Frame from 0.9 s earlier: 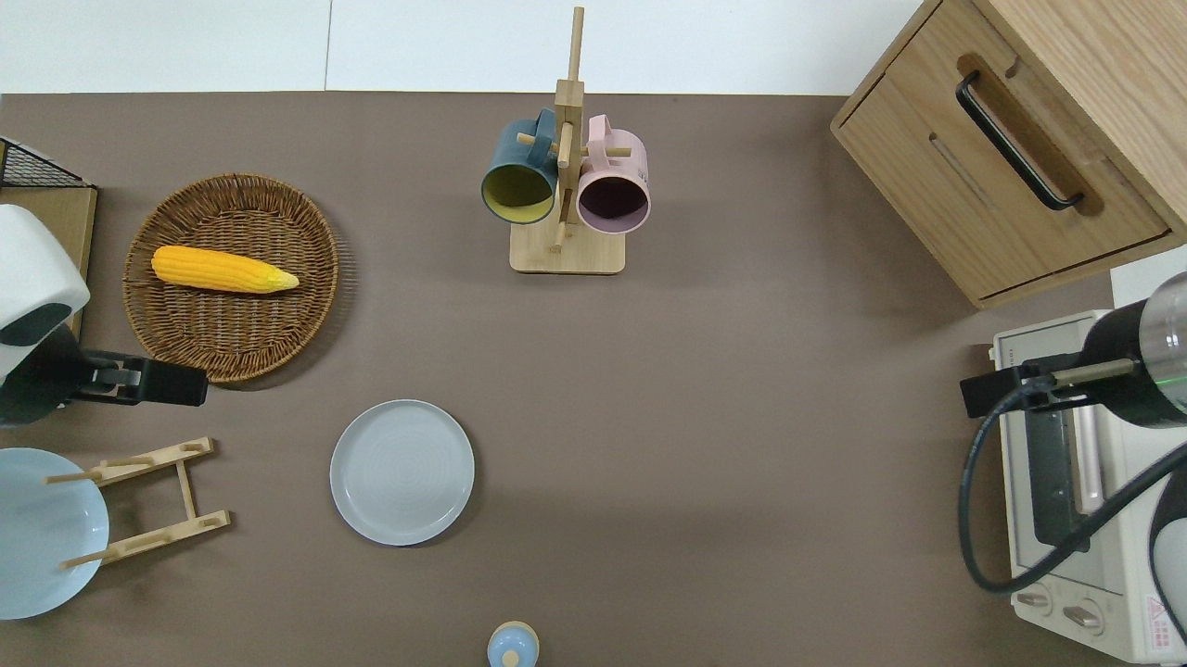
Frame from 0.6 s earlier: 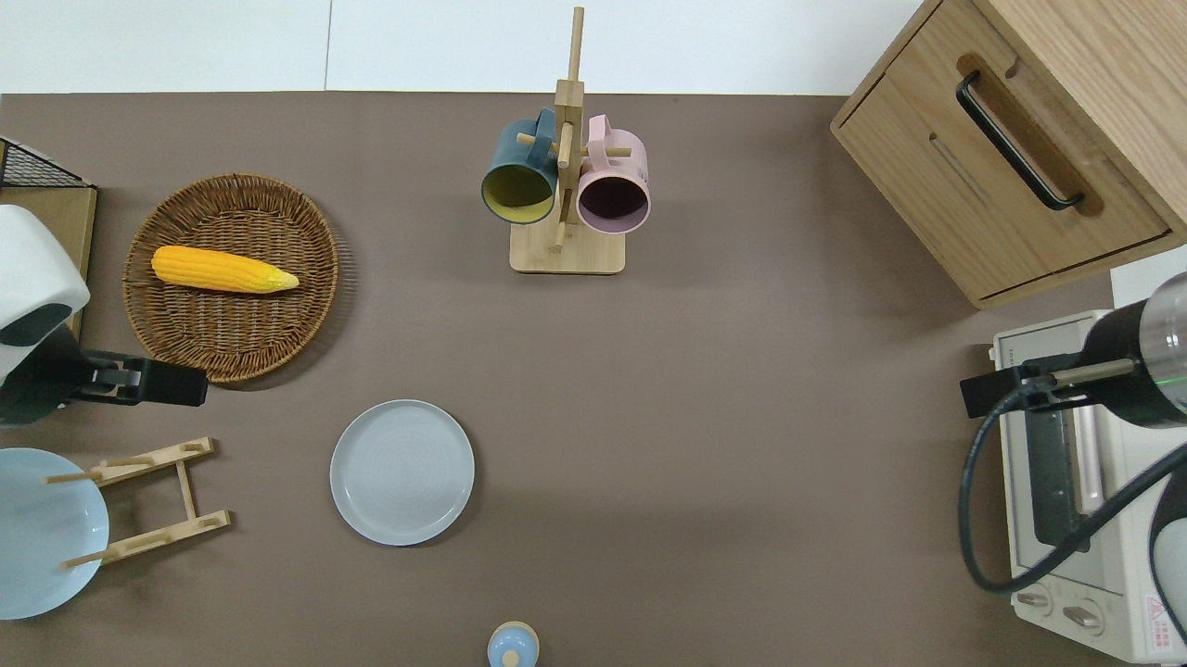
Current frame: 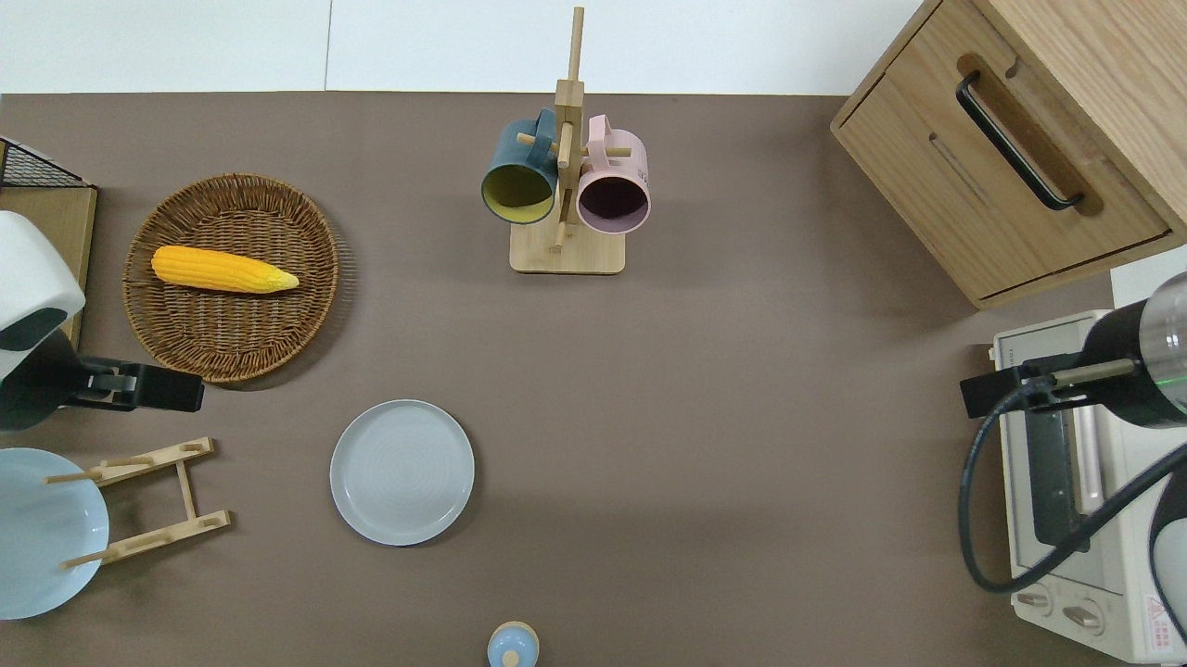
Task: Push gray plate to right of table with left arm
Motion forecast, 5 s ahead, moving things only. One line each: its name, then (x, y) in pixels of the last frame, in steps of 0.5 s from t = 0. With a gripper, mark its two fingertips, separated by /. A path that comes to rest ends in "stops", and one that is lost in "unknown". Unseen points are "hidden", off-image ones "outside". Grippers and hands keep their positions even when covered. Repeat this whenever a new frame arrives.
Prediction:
gray plate: (403, 472) (403, 472) (403, 472) (403, 472) (403, 472) (403, 472) (403, 472) (408, 481) (420, 487) (455, 485) (522, 484)
robot's left gripper: (196, 398)/(92, 391) (196, 402)/(91, 394) (197, 402)/(92, 394) (200, 403)/(95, 394) (223, 433)/(126, 426) (274, 443)/(195, 439) (312, 475)/(246, 474) (358, 506)/(307, 506) (351, 504)/(348, 504) (390, 496)/(388, 496) (463, 504)/(461, 505)

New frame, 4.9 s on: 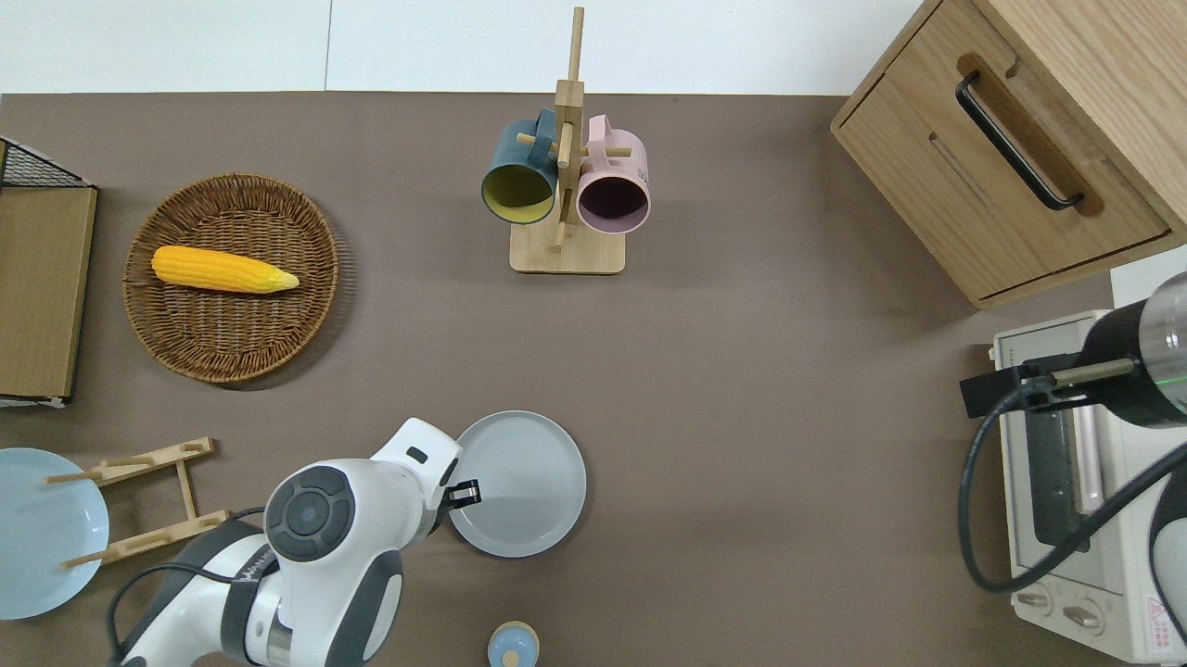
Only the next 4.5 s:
gray plate: (514, 484) (573, 484) (629, 478) (670, 475) (690, 475) stops
robot's left gripper: (450, 501)/(448, 502) (512, 505)/(510, 506) (571, 503)/(569, 504) (617, 503)/(615, 504) (643, 503)/(624, 512) (628, 480)/(563, 502) (488, 454)/(407, 461) (294, 392)/(199, 391) (218, 385)/(111, 391) (203, 396)/(93, 402)

